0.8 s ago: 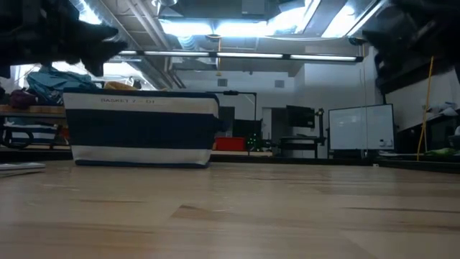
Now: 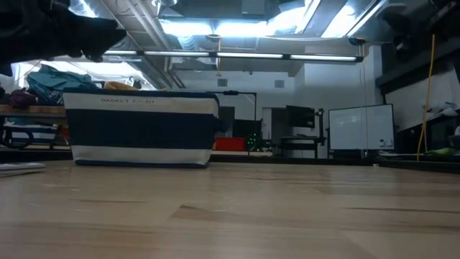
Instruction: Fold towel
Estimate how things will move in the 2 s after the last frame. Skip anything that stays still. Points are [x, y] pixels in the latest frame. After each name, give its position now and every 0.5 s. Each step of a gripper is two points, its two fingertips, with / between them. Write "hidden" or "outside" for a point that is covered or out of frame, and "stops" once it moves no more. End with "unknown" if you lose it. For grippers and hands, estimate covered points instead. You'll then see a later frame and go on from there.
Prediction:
robot's left gripper: [127, 34]/[118, 27] [129, 46]/[121, 38] [128, 73]/[121, 63] stops
robot's right gripper: outside/[386, 12] [397, 23]/[373, 51] [387, 40]/[367, 63] stops

